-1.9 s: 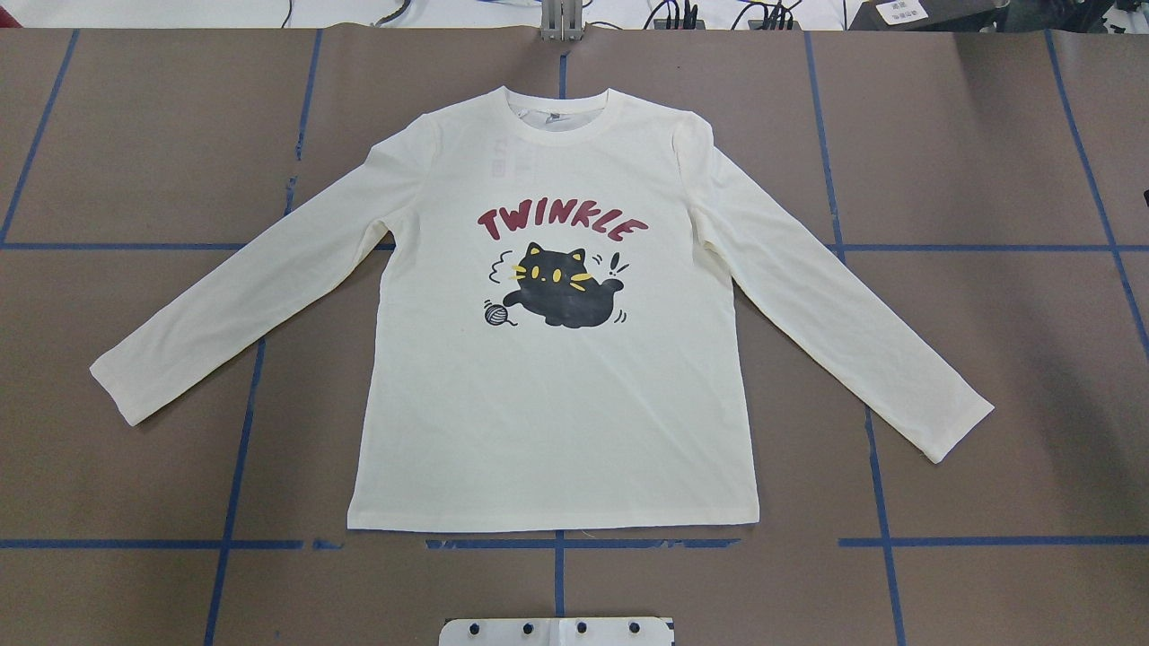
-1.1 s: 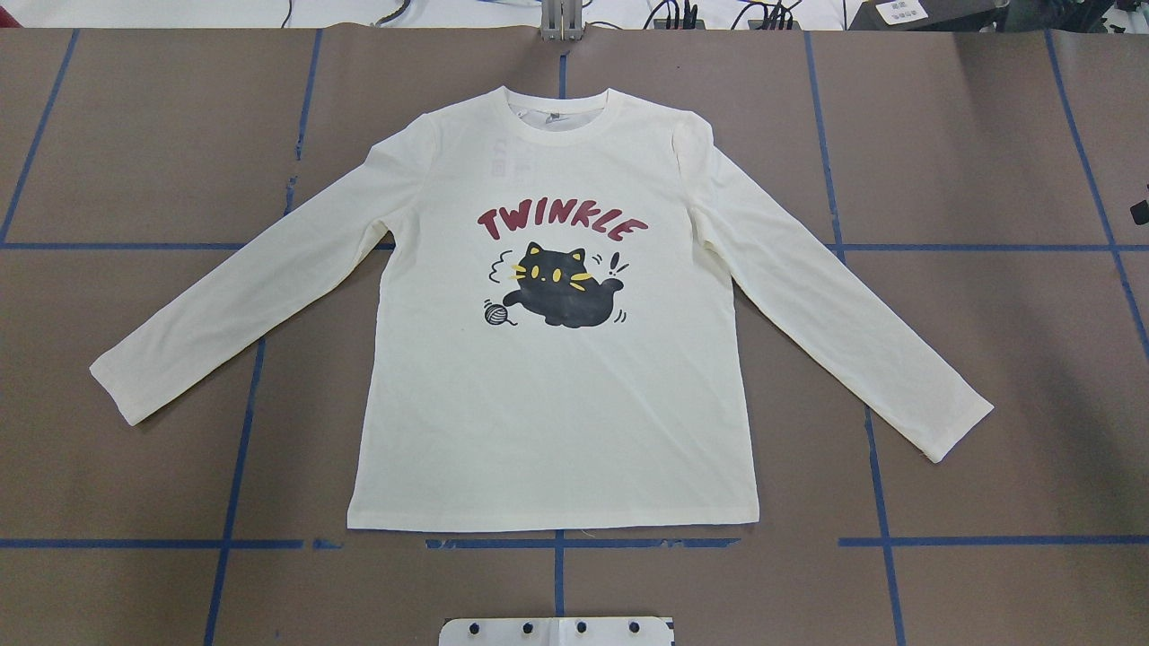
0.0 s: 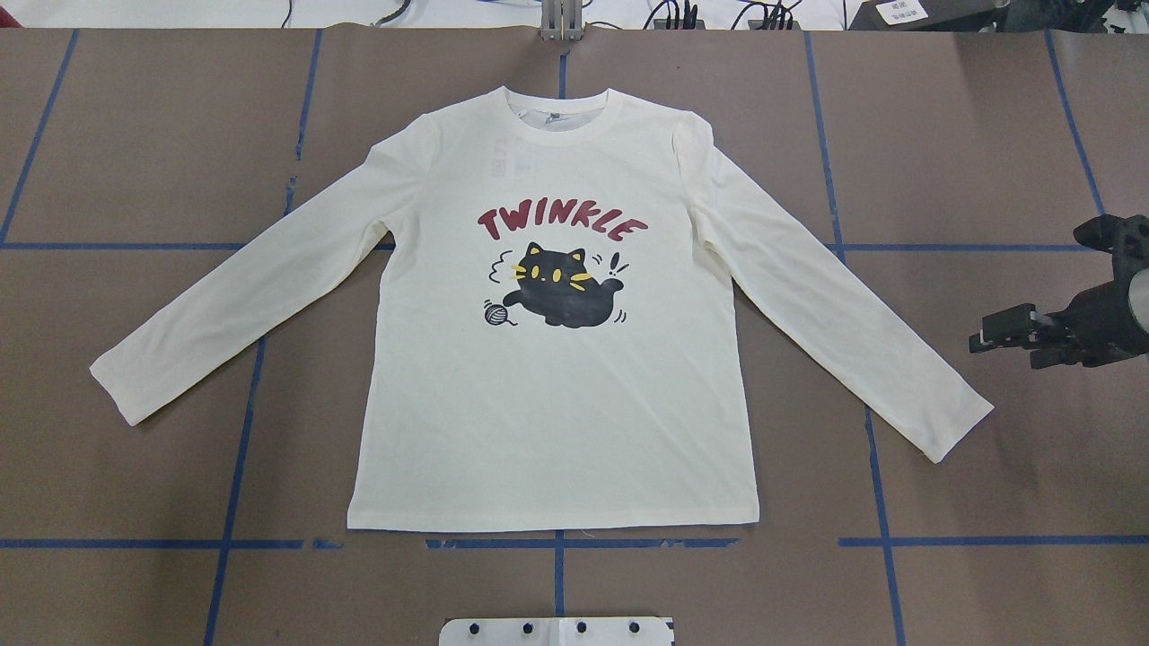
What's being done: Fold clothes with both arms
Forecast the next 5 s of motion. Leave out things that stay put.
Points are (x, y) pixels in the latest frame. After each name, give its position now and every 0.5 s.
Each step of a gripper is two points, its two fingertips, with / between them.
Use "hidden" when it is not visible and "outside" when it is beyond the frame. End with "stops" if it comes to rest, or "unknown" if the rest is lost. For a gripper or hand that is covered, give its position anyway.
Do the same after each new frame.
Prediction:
cream long-sleeve shirt: (555, 314) (555, 314) (555, 314) (555, 314) (555, 314) (547, 312) (532, 310) (518, 311) stops
robot's right gripper: (973, 344)/(1031, 358) (953, 380)/(1008, 392) (956, 393)/(1011, 406) (958, 402)/(999, 412) (968, 406)/(969, 406) (883, 360)/(884, 360) (661, 227)/(662, 228) (442, 209)/(443, 210) (381, 203)/(420, 230) (575, 177)/(631, 219) (754, 175)/(811, 209)

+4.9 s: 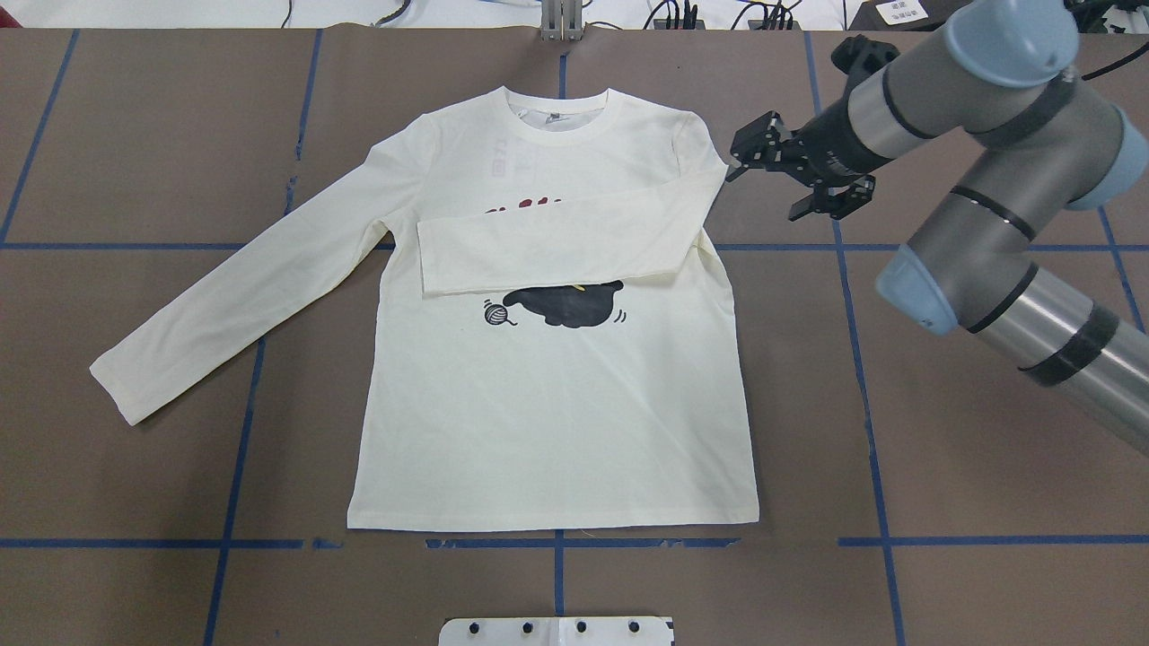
cream long-sleeve shirt: (517, 312) (517, 312) (517, 312) (517, 312) (517, 312) (517, 312) (522, 312) (531, 311) (545, 312) (557, 314) (557, 314)
robot's left gripper: outside outside/(7, 342) (47, 344)/(102, 349) (74, 365)/(118, 369) (82, 376)/(118, 380) (86, 378)/(115, 382) (119, 369)/(120, 369) (224, 327)/(225, 327) (479, 286)/(480, 286) (646, 244)/(647, 243) (682, 245)/(688, 242)
robot's right gripper: (730, 177)/(787, 212) (853, 164)/(910, 195) (895, 185)/(952, 212) (898, 188)/(956, 215) (899, 189)/(957, 215) (899, 189)/(956, 215) (900, 190)/(957, 217) (905, 193)/(962, 219) (966, 206)/(1024, 233) (1040, 230)/(1096, 252) (1046, 233)/(1102, 254)

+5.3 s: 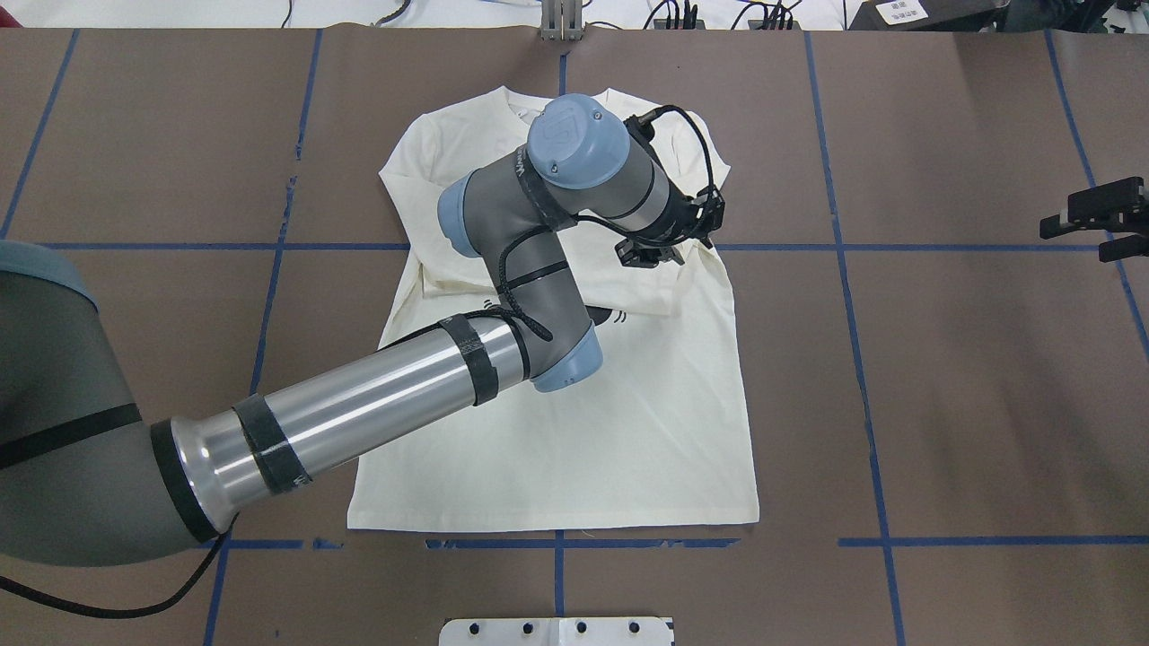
robot's left gripper: (683, 256)/(709, 241) (603, 288)/(629, 273) (465, 272)/(492, 258) (435, 277)/(467, 261) (429, 287)/(462, 270) (430, 289)/(463, 273) (431, 293)/(466, 276) (433, 292)/(469, 275) (410, 339)/(451, 320) (332, 463)/(376, 446) (337, 529)/(378, 512)
robot's right gripper: (1042, 231)/(1097, 252) (916, 243)/(973, 273) (737, 402)/(795, 438) (724, 506)/(779, 542) (731, 514)/(786, 549) (733, 511)/(776, 539) (738, 508)/(768, 528) (739, 518)/(741, 520) (739, 499)/(740, 500) stops

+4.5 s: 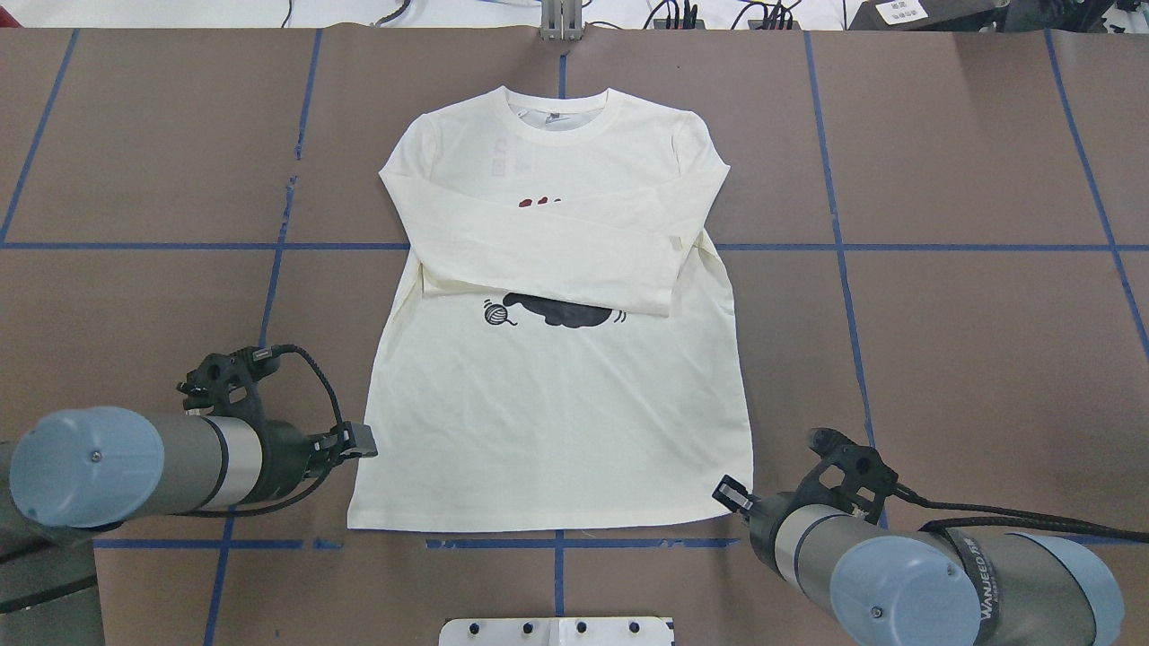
cream long-sleeve shirt: (557, 314) (557, 314) (557, 314) (556, 321) (555, 353) (563, 371) (562, 308) (562, 287) (559, 278) stops
robot's left gripper: (332, 466)/(376, 448) (337, 529)/(378, 513) (361, 524)/(382, 516) (373, 518)/(375, 518) (344, 536)/(346, 536) (371, 493)/(373, 492) (400, 279)/(401, 278) (395, 215)/(396, 215) (390, 208)/(392, 208) stops
robot's right gripper: (739, 503)/(739, 503) (738, 506)/(739, 507) (739, 508)/(740, 508) (740, 508)/(741, 509) (756, 561)/(757, 561) (780, 506)/(781, 506) (753, 327)/(754, 328) (730, 245)/(731, 246) (730, 232)/(731, 232) (725, 203)/(726, 203) (723, 198)/(724, 199)

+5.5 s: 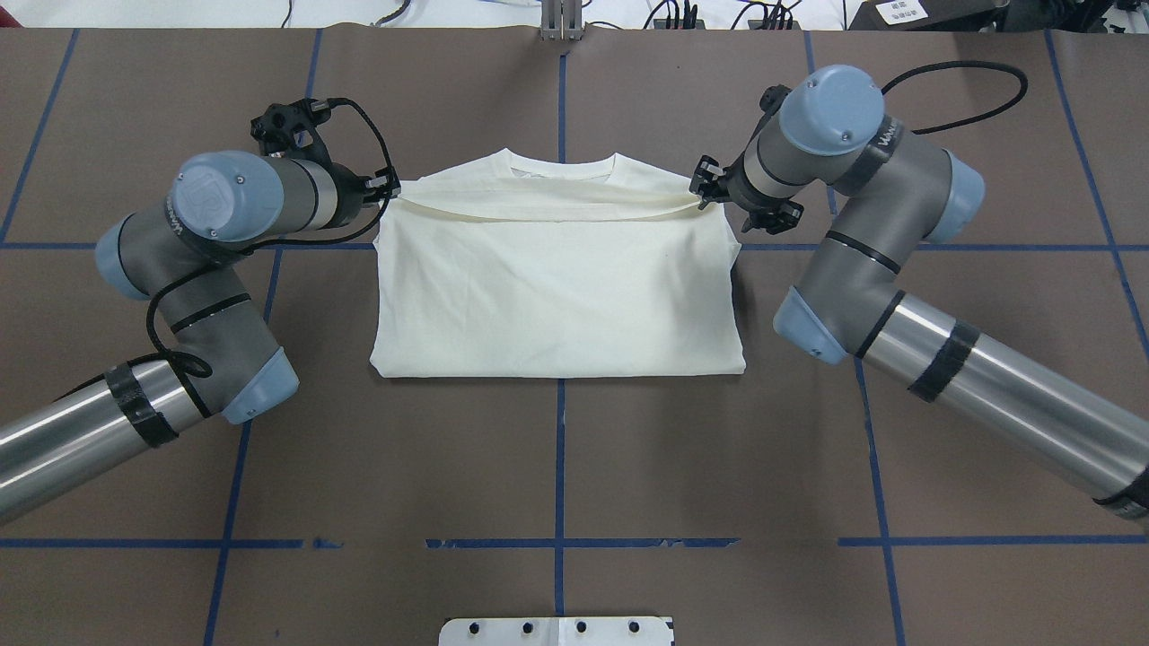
cream long-sleeve shirt: (557, 273) (557, 273) (557, 273) (557, 273) (557, 273) (559, 275) (610, 320) (688, 410) (703, 435) stops
robot's left gripper: (372, 198)/(392, 191) (355, 198)/(377, 189) (352, 198)/(375, 189) (348, 199)/(371, 189) (336, 205)/(360, 195) (337, 208)/(362, 198) (349, 202)/(373, 191) (370, 208)/(394, 194) (429, 278)/(455, 255) (486, 400)/(516, 375) (487, 443)/(517, 418)
robot's right gripper: (706, 207)/(743, 226) (733, 284)/(791, 317) (723, 336)/(776, 370) (719, 349)/(766, 379) (727, 357)/(743, 368) (736, 359)/(737, 360) (793, 432)/(794, 433) (844, 594)/(846, 594) (826, 601)/(859, 618) (750, 391)/(811, 433) (736, 340)/(796, 378)

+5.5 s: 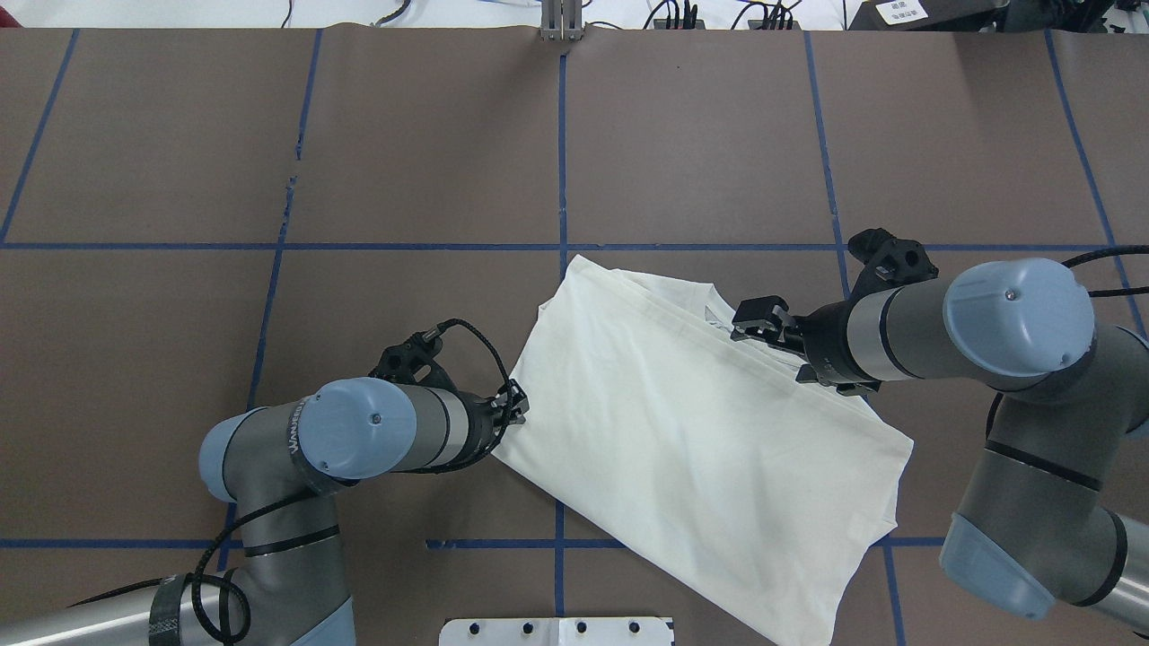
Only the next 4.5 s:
cream long-sleeve shirt: (706, 440) (706, 440) (706, 440) (706, 440) (706, 440) (706, 440) (706, 440) (628, 404) (548, 326) (535, 314)
robot's left gripper: (497, 435)/(523, 413) (493, 426)/(516, 407) (478, 433)/(504, 412) (476, 442)/(502, 421) (475, 442)/(499, 423) (477, 448)/(493, 435) (488, 438)/(488, 437) (439, 323)/(440, 323) (445, 152)/(446, 151) (432, 144)/(451, 135)
robot's right gripper: (737, 335)/(796, 373) (732, 332)/(792, 370) (729, 328)/(788, 366) (728, 328)/(788, 366) (728, 328)/(788, 366) (728, 327)/(787, 366) (728, 327)/(787, 366) (729, 327)/(788, 366) (717, 328)/(776, 367) (638, 355)/(694, 395)

